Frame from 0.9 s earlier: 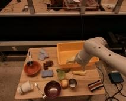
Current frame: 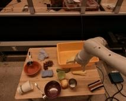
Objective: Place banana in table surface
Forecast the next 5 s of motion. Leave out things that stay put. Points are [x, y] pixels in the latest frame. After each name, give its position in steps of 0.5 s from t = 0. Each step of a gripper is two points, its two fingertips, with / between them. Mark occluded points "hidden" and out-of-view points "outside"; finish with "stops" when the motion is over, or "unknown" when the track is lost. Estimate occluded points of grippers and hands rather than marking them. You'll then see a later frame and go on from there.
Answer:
robot's right gripper: [81, 70]/[67, 64] [81, 70]/[67, 64] [81, 70]/[67, 64] [82, 70]/[68, 64] [88, 74]/[75, 64] [88, 74]/[76, 64] [86, 77]/[75, 68] [85, 78]/[75, 69] [83, 78]/[73, 69] [81, 78]/[73, 70] [79, 75]/[76, 73]

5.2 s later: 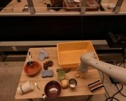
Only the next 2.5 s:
yellow banana: [81, 73] [85, 70] [88, 68] [90, 67] [86, 73] [84, 75]
robot's right gripper: [79, 75]/[76, 73] [82, 73]/[80, 71] [88, 69]/[85, 66] [88, 69]/[85, 67] [84, 75]/[81, 72] [85, 80]/[77, 73]

